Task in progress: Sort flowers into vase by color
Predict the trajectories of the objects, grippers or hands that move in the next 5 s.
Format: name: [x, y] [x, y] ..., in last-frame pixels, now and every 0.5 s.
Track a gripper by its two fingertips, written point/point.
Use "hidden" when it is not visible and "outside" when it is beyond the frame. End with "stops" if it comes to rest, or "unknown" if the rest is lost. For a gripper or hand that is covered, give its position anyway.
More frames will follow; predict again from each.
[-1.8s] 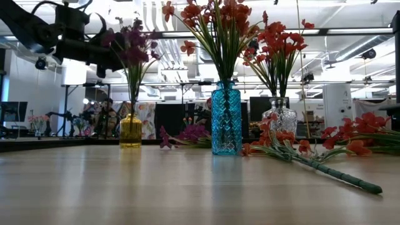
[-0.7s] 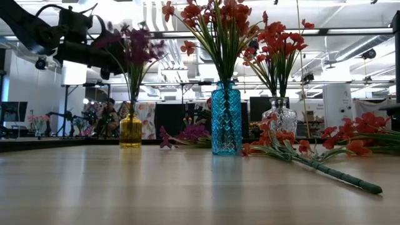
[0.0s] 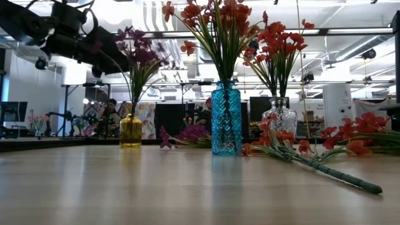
robot's left gripper: [132, 69]/[135, 64] [119, 62]/[123, 57] [110, 20]/[111, 12] outside outside outside outside outside [145, 0]/outside [150, 7]/outside [150, 2]/outside
robot's right gripper: outside outside outside outside/[306, 19] [357, 45]/[369, 52] [362, 54]/[377, 59] [395, 98]/outside outside outside outside outside

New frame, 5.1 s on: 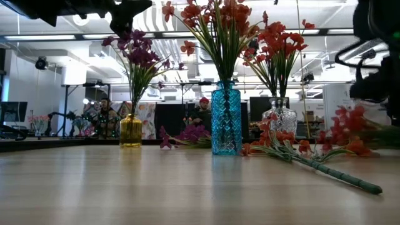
red flower bunch: [362, 131] [339, 68] [304, 22] [308, 19] [290, 19] [282, 22] [274, 33] [276, 45] [276, 52] [275, 58] [273, 63]
robot's right gripper: outside [366, 79]/[369, 80] [330, 24]/[332, 27] [295, 3]/[297, 4] outside outside [270, 2]/[271, 2] [270, 14]/[272, 14] [272, 22]/[273, 22] [269, 29]/[270, 29] [265, 33]/[267, 33]

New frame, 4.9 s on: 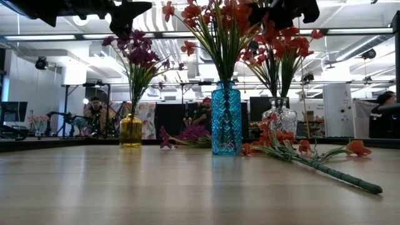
robot's left gripper: [150, 4]/outside [150, 4]/outside [150, 4]/outside [150, 4]/outside [150, 4]/outside [150, 4]/outside [150, 4]/outside [150, 4]/outside outside outside [90, 18]/outside
robot's right gripper: [266, 32]/[267, 32] [264, 36]/[265, 36] [261, 37]/[268, 36] [256, 38]/[270, 36] [252, 32]/[270, 32] [251, 32]/[269, 35] [257, 26]/[274, 32] [268, 12]/[283, 22] outside outside outside

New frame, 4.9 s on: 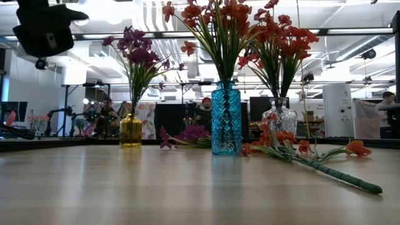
robot's left gripper: [84, 14]/outside [145, 17]/outside [203, 40]/outside [207, 48]/[238, 10] [243, 64]/[279, 31] [279, 95]/[322, 74] [273, 122]/[328, 109] [296, 137]/[355, 134] [286, 164]/[331, 164] [288, 168]/[303, 169] [256, 163]/[256, 163]
robot's right gripper: outside outside outside outside outside/[370, 1] outside stops

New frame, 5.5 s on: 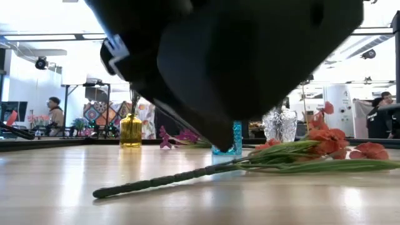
orange flower bunch: [275, 159] [275, 159] [275, 159] [275, 159] [275, 159] [275, 159] [277, 161] [282, 162] [291, 159] [319, 116] [300, 13]
robot's left gripper: [212, 136]/[221, 142] [222, 114]/[245, 128] [192, 100]/[200, 113] [195, 68]/[199, 73] [266, 78]/[276, 78] [267, 109]/[289, 112] [248, 141]/[285, 154] [243, 169]/[271, 182] [245, 177]/[246, 177] [210, 108]/[210, 108] outside

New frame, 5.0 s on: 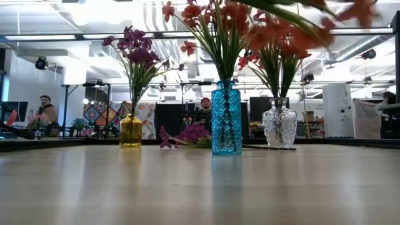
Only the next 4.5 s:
orange flower bunch: [300, 13] hidden hidden hidden hidden hidden [282, 24] [248, 23] [245, 28] [242, 32]
robot's left gripper: outside outside outside outside outside outside [145, 24]/[143, 21] [117, 13]/[115, 11] outside [147, 12]/[146, 2]

